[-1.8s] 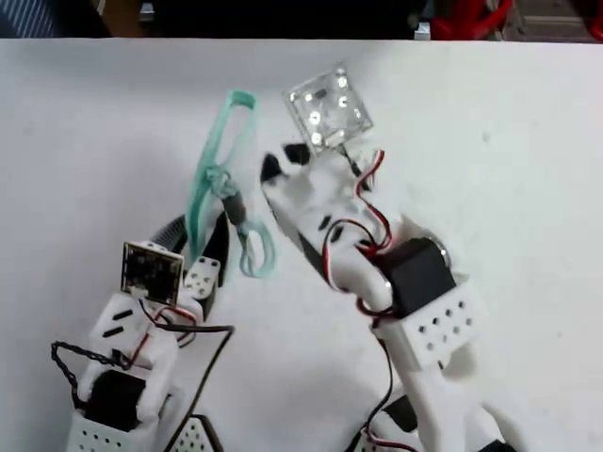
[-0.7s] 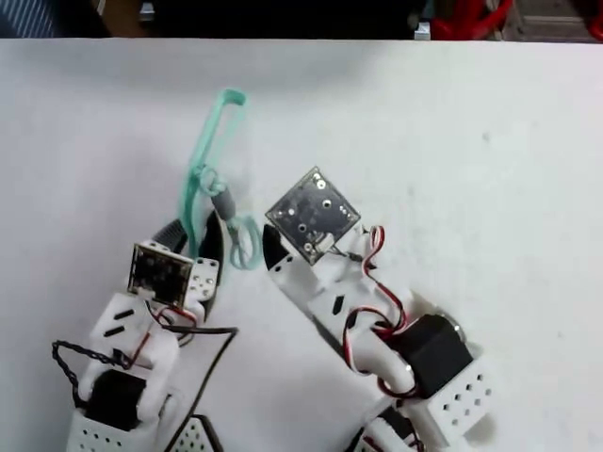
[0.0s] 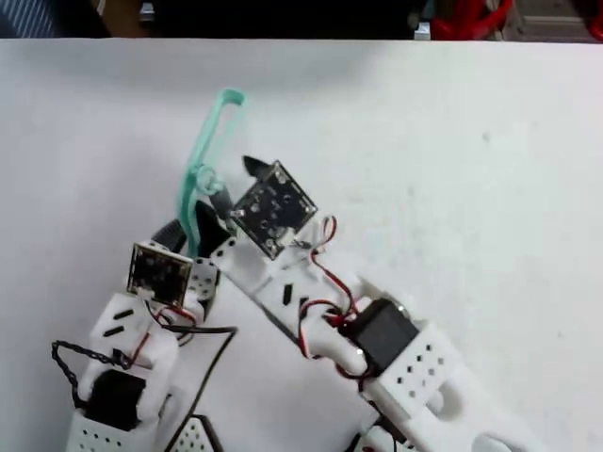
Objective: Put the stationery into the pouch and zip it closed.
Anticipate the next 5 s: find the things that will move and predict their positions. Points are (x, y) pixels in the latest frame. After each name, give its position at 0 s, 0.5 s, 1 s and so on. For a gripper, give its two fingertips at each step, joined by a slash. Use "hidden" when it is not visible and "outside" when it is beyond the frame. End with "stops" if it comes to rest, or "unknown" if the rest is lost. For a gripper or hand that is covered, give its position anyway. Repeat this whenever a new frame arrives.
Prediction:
clear pouch with teal trim: (210, 186) (207, 186) (204, 186) (207, 186) (209, 201) (212, 202) (211, 198) (213, 202) (213, 202) (243, 210) (263, 214)
left gripper: (201, 210)/(214, 210) (199, 209)/(212, 210) (199, 209)/(212, 210) (200, 209)/(212, 210) (194, 211)/(207, 212) (194, 211)/(205, 211) (188, 209)/(199, 209) (189, 211)/(200, 211) (191, 212)/(201, 212) (227, 221)/(237, 225) (251, 226)/(262, 233)
right gripper: (197, 200)/(243, 156) (198, 199)/(227, 173) (194, 191)/(226, 157) (198, 189)/(209, 177) (220, 190)/(232, 179) (227, 143)/(236, 131) (212, 81)/(219, 73) (270, 40)/(284, 28) (265, 70)/(276, 66) (270, 123)/(294, 112) (274, 153)/(298, 145)

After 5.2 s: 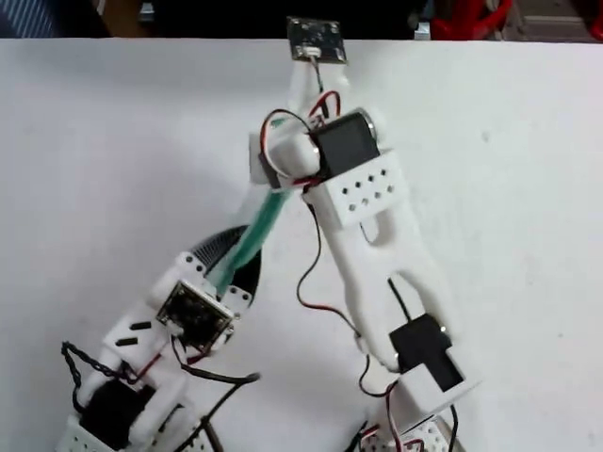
clear pouch with teal trim: (262, 213) (301, 196) (341, 180) (349, 195) (351, 213) stops
pastel pen: hidden hidden (324, 197) (333, 204) (321, 212) stops
small teal and white tube: hidden hidden (327, 169) (339, 179) (331, 191) stops
left gripper: (252, 225)/(262, 233) (213, 217)/(245, 224) (174, 208)/(228, 216) (181, 207)/(234, 215) (183, 204)/(236, 212) (172, 206)/(177, 207) (117, 240)/(122, 241) (151, 247)/(156, 248) (155, 266)/(161, 267) (157, 287)/(163, 288) (157, 287)/(163, 288)
right gripper: (274, 154)/(291, 154) (314, 141)/(327, 139) (354, 127)/(363, 123) (404, 163)/(412, 158) (417, 202)/(426, 197) (447, 155)/(470, 125) (404, 242)/(412, 238) (372, 241)/(380, 239) (350, 266)/(356, 264) (357, 310)/(364, 306) (366, 317)/(372, 314)

